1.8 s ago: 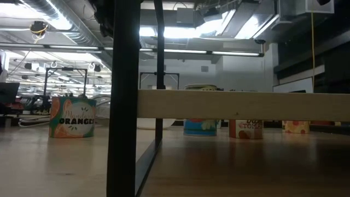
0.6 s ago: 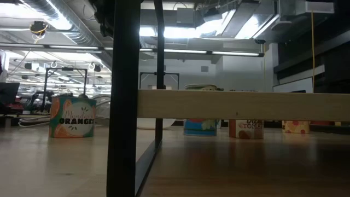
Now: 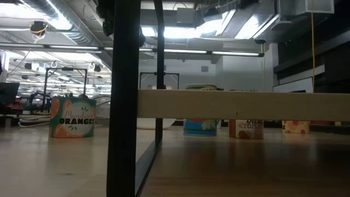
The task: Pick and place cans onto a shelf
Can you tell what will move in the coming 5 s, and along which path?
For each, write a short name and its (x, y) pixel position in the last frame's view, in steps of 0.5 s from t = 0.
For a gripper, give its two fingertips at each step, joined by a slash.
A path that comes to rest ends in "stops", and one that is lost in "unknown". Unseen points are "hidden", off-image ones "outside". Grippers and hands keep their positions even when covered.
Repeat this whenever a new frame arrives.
robot's left gripper: (142, 45)/(143, 42) (106, 4)/outside outside outside outside outside outside outside outside outside outside
robot's right gripper: (241, 3)/(239, 6) outside/(206, 0) outside outside outside outside outside (272, 6)/(268, 11) (276, 13)/(272, 17) outside/(305, 3) outside

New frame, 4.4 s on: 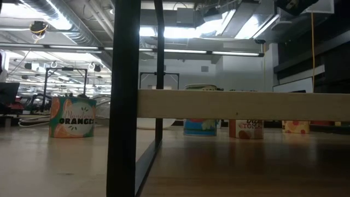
green oranges can: hidden hidden hidden (228, 49) (225, 51) (221, 54) (217, 56) (219, 55) (218, 56) (215, 57) (215, 57)
robot's left gripper: outside outside (217, 27)/(217, 27) (201, 39)/(201, 39) (198, 46)/(198, 46) (199, 49)/(199, 49) (195, 53)/(195, 53) (194, 54)/(197, 50) (197, 51)/(201, 46) (198, 40)/(202, 35) outside
robot's right gripper: outside/(302, 5) outside outside/(303, 0) outside outside outside outside outside outside outside outside

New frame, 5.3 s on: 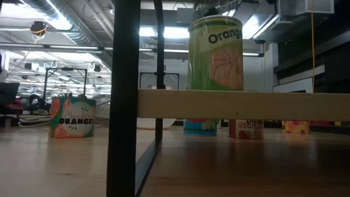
green oranges can: (215, 57) (215, 57) (215, 57) (215, 56) (217, 56) (241, 51) (330, 21) hidden hidden hidden hidden
robot's left gripper: outside outside (104, 7)/outside (106, 4)/outside (106, 4)/outside (106, 4)/outside (105, 3)/outside outside outside outside outside
robot's right gripper: outside outside outside (228, 5)/(220, 12) (229, 16)/(226, 19) (240, 0)/(240, 1) outside outside outside outside outside

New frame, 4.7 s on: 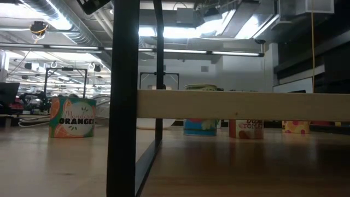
blue tomatoes can: (200, 110) (200, 110) (200, 110) (200, 110) (200, 110) (200, 110) (200, 110) (200, 110) (199, 105) (197, 93) (195, 80)
robot's left gripper: outside outside outside outside outside (125, 37)/(121, 33) (123, 40)/(119, 36) stops
robot's right gripper: outside outside outside outside (202, 17)/(201, 22) (195, 65)/(194, 67) (195, 74)/(194, 76) (200, 86)/(200, 87) (200, 86)/(200, 87) (199, 84)/(199, 84) (194, 52)/(194, 52)

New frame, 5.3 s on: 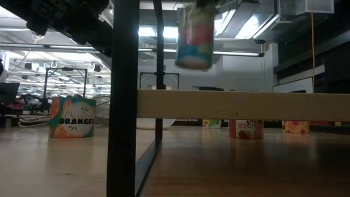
blue tomatoes can: (196, 37) (267, 21) (297, 1) (315, 34) (333, 66) (337, 72) (337, 73) (340, 70) (337, 71) stops
robot's left gripper: (123, 40)/(119, 36) (123, 40)/(119, 36) (124, 38)/(120, 35) (124, 37)/(121, 34) (125, 36)/(121, 33) (125, 36)/(121, 32) (125, 36)/(121, 32) (125, 36)/(121, 32) (125, 36)/(121, 32) (125, 36)/(122, 31) outside
robot's right gripper: (199, 4)/(199, 4) outside outside outside outside outside outside outside outside outside/(348, 6) outside

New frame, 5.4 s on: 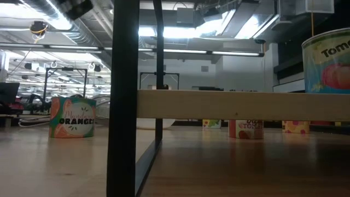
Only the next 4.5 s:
teal mandarin oranges can: (73, 117) (73, 117) (73, 117) (73, 117) (73, 117) (74, 118) (69, 108) (82, 41) hidden hidden
robot's left gripper: outside (68, 58)/(62, 53) (74, 91)/(69, 90) (74, 94)/(69, 94) (75, 96)/(67, 96) (73, 106)/(68, 107) (68, 101)/(68, 101) (76, 23)/(75, 22) outside outside

